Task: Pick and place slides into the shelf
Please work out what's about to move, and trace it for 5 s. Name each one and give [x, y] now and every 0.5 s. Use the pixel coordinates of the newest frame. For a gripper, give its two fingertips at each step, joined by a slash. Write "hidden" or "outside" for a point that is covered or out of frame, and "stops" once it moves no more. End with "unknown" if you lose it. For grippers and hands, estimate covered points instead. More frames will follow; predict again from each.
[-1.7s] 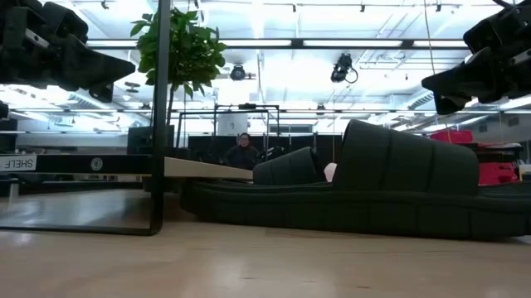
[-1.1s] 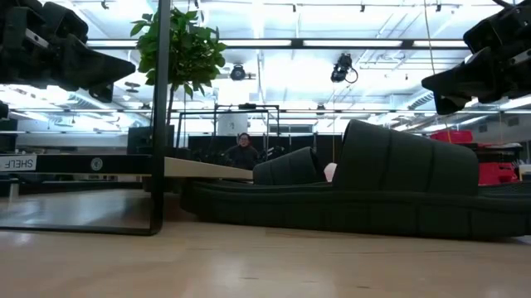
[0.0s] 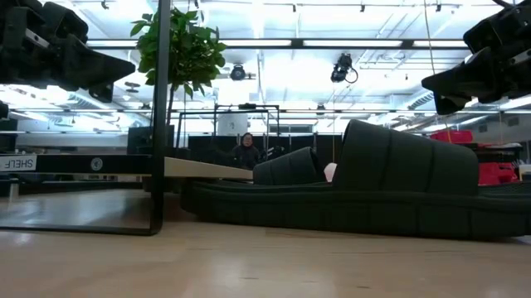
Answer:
robot's right gripper: [424, 84]/[422, 85] [424, 84]/[422, 85] [424, 84]/[422, 85] [424, 84]/[422, 85] [424, 84]/[422, 85] [424, 84]/[422, 85] [424, 84]/[422, 85] [424, 84]/[422, 85] [413, 74]/[412, 75] [402, 73]/[401, 75] [390, 83]/[394, 88]

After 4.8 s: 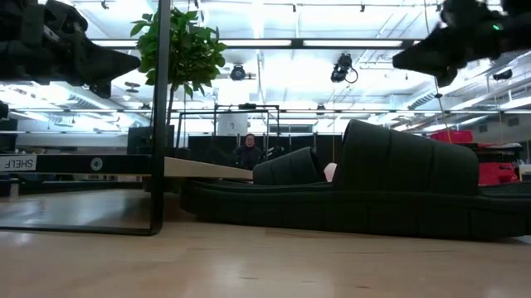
pink slide sandal: [340, 179] [340, 179] [340, 179] [340, 179] [340, 179] [340, 179] [341, 176] [345, 158] [342, 103] [308, 40] [267, 68]
robot's right gripper: [391, 62]/[391, 67] [384, 107]/[393, 112] [387, 156]/[407, 163] [373, 166]/[402, 176] [369, 179]/[397, 188] [366, 189]/[391, 196] [379, 191]/[381, 192] [394, 156]/[396, 157] [397, 97]/[398, 98] [355, 51]/[356, 53] [316, 83]/[317, 85]

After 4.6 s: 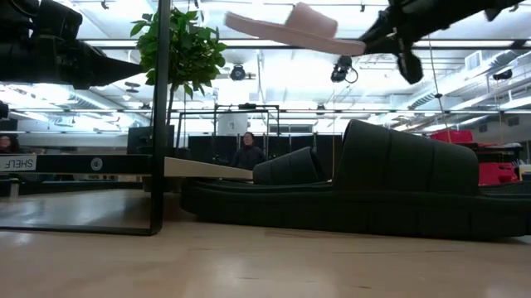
pink slide sandal: [298, 32] [259, 77] [238, 99] [235, 127] [232, 149] [232, 149] [233, 150] [234, 151] [237, 151] stops
robot's right gripper: [346, 51]/[347, 53] [311, 91]/[312, 92] [288, 110]/[289, 111] [268, 134]/[269, 136] [280, 144]/[281, 145] [280, 143]/[282, 145] [277, 141]/[284, 147] [276, 140]/[288, 150] [293, 151]/[307, 160] [279, 135]/[292, 148] [283, 140]/[294, 151]

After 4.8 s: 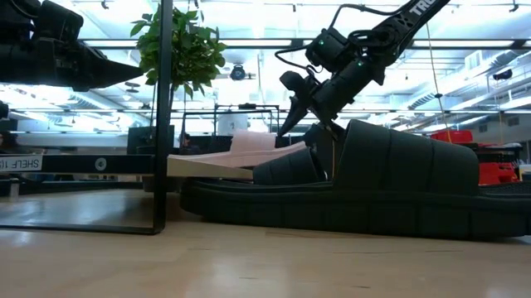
pink slide sandal: [241, 152] [240, 152] [240, 152] [232, 147] [228, 145] [229, 147] [229, 151] stops
robot's right gripper: [279, 135]/[291, 148] [296, 151]/[306, 160] [292, 148]/[293, 149] [280, 136]/[280, 136] [277, 131]/[277, 131] [278, 137]/[278, 137] [275, 145]/[278, 147] [271, 142]/[284, 153] [309, 139]/[326, 148] [338, 161]/[356, 167] [339, 177]/[356, 188]

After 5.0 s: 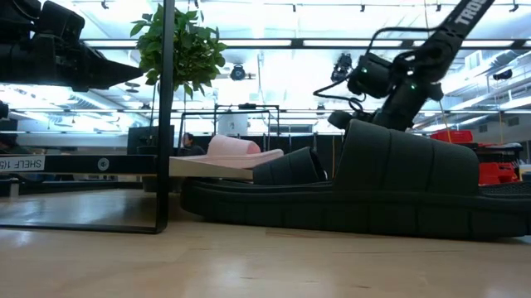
pink slide sandal: hidden hidden hidden hidden [334, 177] [348, 178] [365, 168] [353, 118] [314, 56] [251, 83] [221, 96]
robot's right gripper: [339, 177]/[356, 188] [340, 178]/[354, 191] [333, 180]/[347, 193] [337, 191]/[341, 194] [349, 192]/[351, 194] [397, 172]/[400, 173] [427, 143]/[429, 144] [405, 93]/[407, 95] [372, 48]/[373, 50] [316, 87]/[317, 90] [285, 99]/[287, 102]

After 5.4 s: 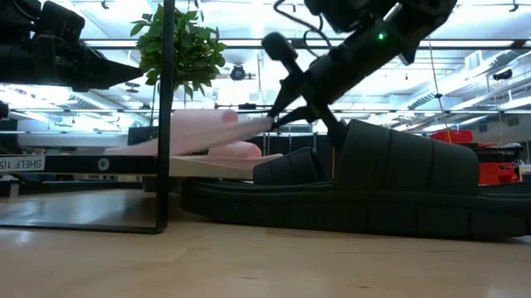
pink slide sandal: [196, 137] [205, 146] [210, 148] stops
robot's right gripper: [263, 124]/[265, 127] [275, 148]/[277, 150] [276, 149]/[278, 151] [274, 146]/[281, 154] [268, 142]/[283, 158] [269, 144]/[285, 160] [297, 127]/[315, 140] [367, 115]/[390, 127] [403, 144]/[433, 163] [408, 167]/[447, 191] [400, 175]/[434, 204]

